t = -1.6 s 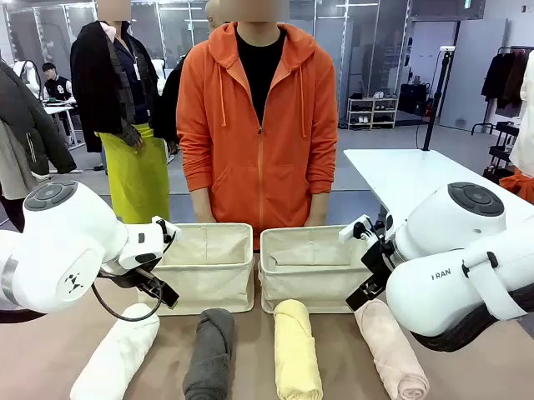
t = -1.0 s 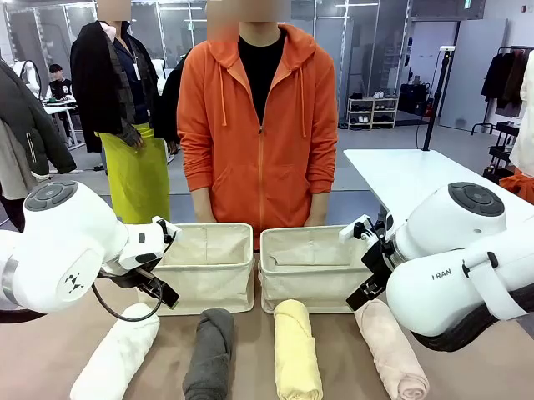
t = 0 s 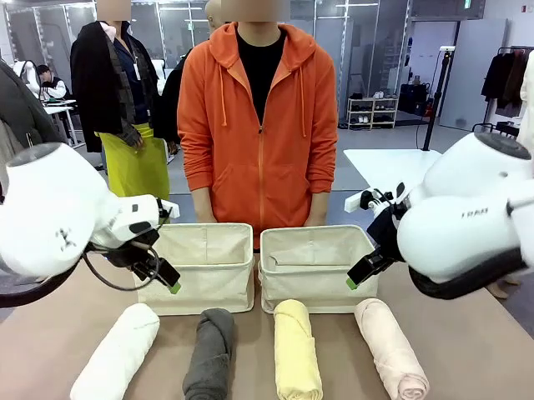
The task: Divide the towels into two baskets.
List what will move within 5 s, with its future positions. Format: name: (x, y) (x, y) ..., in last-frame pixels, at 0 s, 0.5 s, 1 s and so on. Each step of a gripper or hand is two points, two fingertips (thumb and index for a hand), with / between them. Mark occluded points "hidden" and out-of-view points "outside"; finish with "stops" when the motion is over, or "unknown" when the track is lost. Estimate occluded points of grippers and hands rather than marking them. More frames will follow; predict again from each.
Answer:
hand on the left: (218, 234)/(212, 245) (217, 234)/(212, 245) (217, 234)/(211, 245) (217, 234)/(211, 245) (216, 235)/(210, 246) (223, 235)/(217, 246) (237, 233)/(231, 244) (233, 232)/(226, 243) (226, 232)/(220, 243) (215, 231)/(209, 242) (213, 231)/(207, 242)
hand on the right: (304, 236)/(309, 247) (303, 236)/(308, 247) (303, 236)/(308, 247) (303, 236)/(308, 246) (302, 235)/(307, 246) (306, 221)/(312, 235) (325, 201)/(330, 219) (322, 206)/(327, 226) (319, 208)/(326, 227) (314, 209)/(322, 228) (311, 209)/(319, 228)
robot's left gripper: (176, 290)/(149, 276) (153, 264)/(133, 271) (97, 219)/(92, 244) outside outside outside stops
robot's right gripper: (380, 269)/(352, 285) (387, 273)/(361, 272) (439, 256)/(428, 230) outside outside outside outside outside outside (506, 272)/(491, 240) (440, 287)/(412, 266)

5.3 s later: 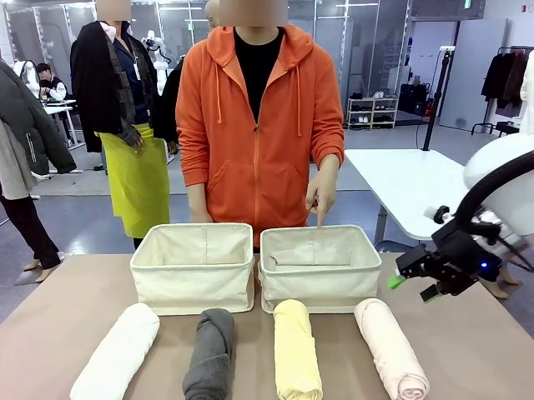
rolled pink towel: (391, 350) (391, 350) (391, 350) (392, 350) (394, 346) (401, 333) (409, 320) (409, 311) (384, 271) (333, 234) (319, 235)
hand on the right: (310, 209)/(319, 228) (311, 209)/(319, 228) (311, 209)/(320, 228) (311, 209)/(320, 228) (311, 209)/(320, 228) (312, 209)/(320, 228) (312, 209)/(320, 228) (312, 209)/(320, 228) (310, 209)/(318, 228) (308, 213)/(316, 231) (306, 227)/(313, 240)
robot's right gripper: (423, 300)/(392, 285) (409, 316)/(375, 307) (399, 336)/(364, 332) (389, 349)/(369, 348) (387, 343)/(371, 342) (390, 326)/(376, 331) (390, 311)/(381, 324) (394, 313)/(385, 325) (363, 258)/(361, 272) (320, 237)/(322, 248) (308, 235)/(310, 246)

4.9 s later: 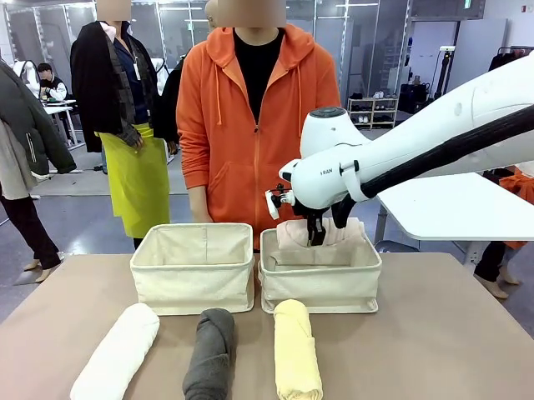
rolled pink towel: (320, 234) (312, 240) (306, 257) (304, 264) stops
hand on the left: (214, 233)/(208, 243) (213, 233)/(207, 244) (213, 233)/(208, 244) (214, 233)/(208, 244) (214, 233)/(209, 244) (214, 233)/(209, 244) (214, 233)/(209, 244) (214, 233)/(209, 244) (214, 233)/(209, 243) (208, 227)/(201, 238) (201, 185)/(199, 198)
hand on the right: (306, 225)/(313, 239) (306, 234)/(312, 245) (307, 235)/(313, 246) (307, 235)/(313, 246) (308, 235)/(314, 246) (308, 235)/(314, 246) (308, 235)/(314, 246) (308, 235)/(314, 246) (309, 235)/(315, 246) (315, 234)/(320, 245) (333, 233)/(339, 245)
robot's right gripper: (310, 235)/(312, 245) (301, 230)/(306, 252) (300, 229)/(305, 252) (300, 229)/(305, 253) (300, 229)/(305, 253) (304, 224)/(309, 248) (357, 210)/(353, 230) (405, 210)/(402, 213) (463, 230)/(473, 216) outside outside

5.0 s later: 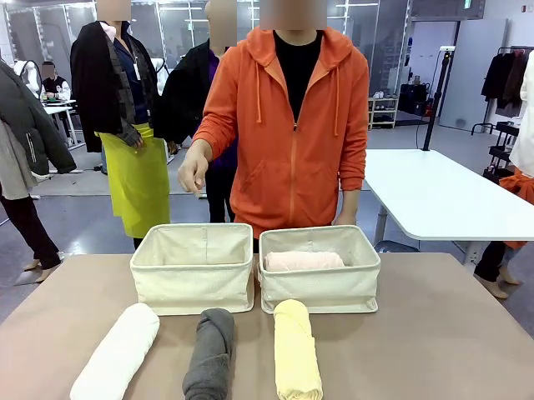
hand on the left: (201, 185)/(199, 198) (202, 199)/(197, 216) (202, 210)/(194, 232) (195, 211)/(189, 233) (189, 212)/(184, 235) (191, 213)/(186, 236) (194, 214)/(189, 237) stops
hand on the right: (333, 233)/(339, 245) (338, 233)/(344, 245) (341, 233)/(347, 244) (330, 234)/(335, 245) (322, 235)/(327, 246) (320, 235)/(325, 246) (316, 235)/(321, 246) stops
robot's left gripper: outside outside outside (70, 245)/(51, 267) (93, 281)/(65, 291) (118, 307)/(85, 313) (141, 326)/(107, 329) (148, 340)/(113, 341) (143, 352)/(121, 352) stops

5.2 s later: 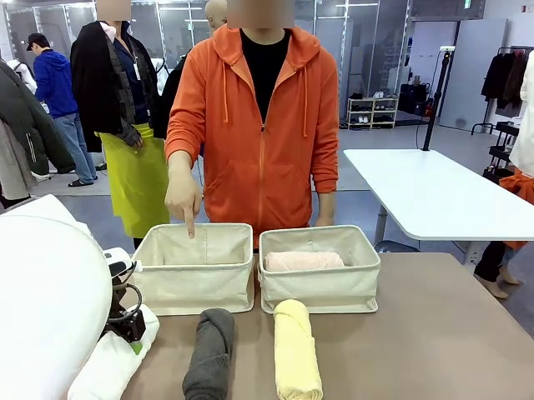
rolled white towel: (113, 358) (115, 363) (113, 352) (128, 266) (146, 251) (164, 236) (180, 227) (189, 238) (201, 247) (209, 261) (209, 261)
hand on the left: (196, 216)/(192, 238) (198, 214)/(194, 238) (199, 213)/(194, 237) (199, 212)/(195, 235) (199, 210)/(194, 233) (198, 209)/(193, 230) (201, 205)/(195, 225) (212, 201)/(206, 217) (215, 225)/(209, 237) (219, 229)/(213, 240) (219, 231)/(212, 242)
robot's left gripper: (140, 351)/(123, 352) (144, 365)/(132, 359) (142, 355)/(137, 343) (156, 271)/(155, 255) (173, 253)/(172, 237) (176, 245)/(176, 229) (197, 236)/(198, 222) (204, 246)/(206, 233) (212, 256)/(215, 232) (214, 257)/(217, 229) (216, 258)/(219, 231)

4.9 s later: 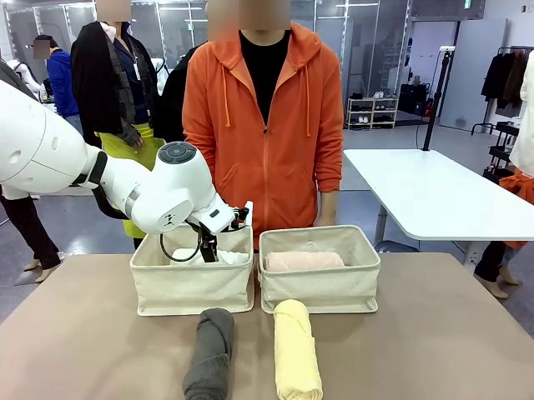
hand on the left: (219, 231)/(212, 242) (218, 231)/(212, 242) (218, 231)/(211, 242) (218, 231)/(212, 242) (218, 231)/(212, 242) (219, 232)/(213, 242) (225, 230)/(217, 240) (216, 224)/(205, 233) (209, 214)/(200, 232) (205, 208)/(197, 231) (199, 209)/(192, 232)
hand on the right: (315, 235)/(320, 246) (313, 235)/(318, 246) (312, 235)/(317, 246) (311, 235)/(316, 246) (311, 235)/(316, 246) (311, 235)/(316, 246) (323, 235)/(328, 246) (339, 234)/(345, 245) (339, 232)/(345, 243) (331, 233)/(336, 244) (305, 234)/(311, 245)
robot's left gripper: (216, 258)/(219, 231) (216, 258)/(219, 231) (217, 258)/(219, 231) (209, 254)/(207, 231) (144, 236)/(142, 231) (49, 254)/(51, 260) outside outside outside outside (49, 270)/(35, 289)

